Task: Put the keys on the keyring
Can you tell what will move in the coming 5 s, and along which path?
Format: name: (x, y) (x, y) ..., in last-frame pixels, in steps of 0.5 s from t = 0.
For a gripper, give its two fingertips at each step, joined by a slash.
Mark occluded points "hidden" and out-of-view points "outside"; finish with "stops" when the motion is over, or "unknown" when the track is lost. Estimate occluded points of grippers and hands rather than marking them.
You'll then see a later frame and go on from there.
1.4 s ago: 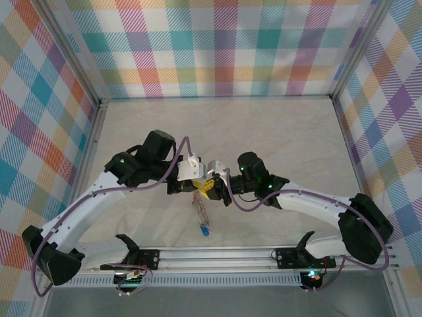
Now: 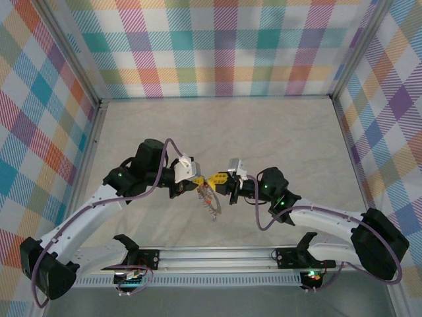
large metal keyring with tagged keys: (209, 196) (210, 190) (208, 193) (209, 198) (209, 196) (208, 191) (203, 188) (197, 185) (211, 174) (230, 161) (246, 158)
robot's left gripper: (202, 181)/(202, 181) (204, 181)/(204, 181) (203, 179)/(205, 187) (202, 180)/(205, 191) (204, 180)/(207, 191) (206, 185)/(206, 186) (200, 183)/(200, 184) (199, 172)/(199, 173) (203, 142)/(202, 143) (230, 135)/(229, 136) (250, 136)/(249, 137)
robot's right gripper: (210, 179)/(210, 179) (209, 176)/(209, 176) (210, 176)/(210, 176) (210, 181)/(210, 180) (208, 180)/(208, 180) (207, 180)/(208, 180) (209, 184)/(209, 184) (207, 186)/(210, 177) (226, 194)/(239, 170) (248, 188)/(268, 170) (255, 188)/(276, 172)

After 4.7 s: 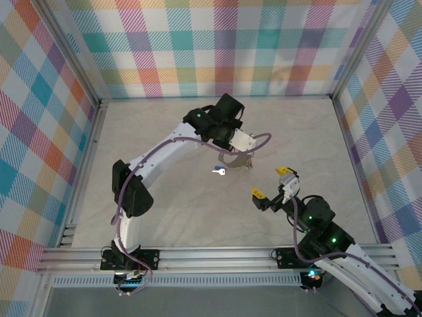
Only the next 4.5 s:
large metal keyring with tagged keys: (237, 157) (248, 159) (235, 164) (221, 172) (215, 172) stops
robot's left gripper: (238, 137)/(238, 137) (246, 139)/(246, 140) (221, 141)/(220, 142) (195, 159)/(195, 160) (184, 162)/(185, 167) (174, 150)/(183, 169) (142, 164)/(164, 168) (137, 161)/(158, 160) (134, 158)/(156, 157) (134, 158)/(156, 157)
robot's right gripper: (253, 187)/(274, 170) (255, 188)/(277, 172) (252, 188)/(273, 173) (247, 189)/(268, 173) (250, 187)/(271, 172) (258, 177)/(280, 163) (273, 167)/(296, 162) (269, 161)/(290, 156) (276, 152)/(298, 150) (277, 152)/(299, 151)

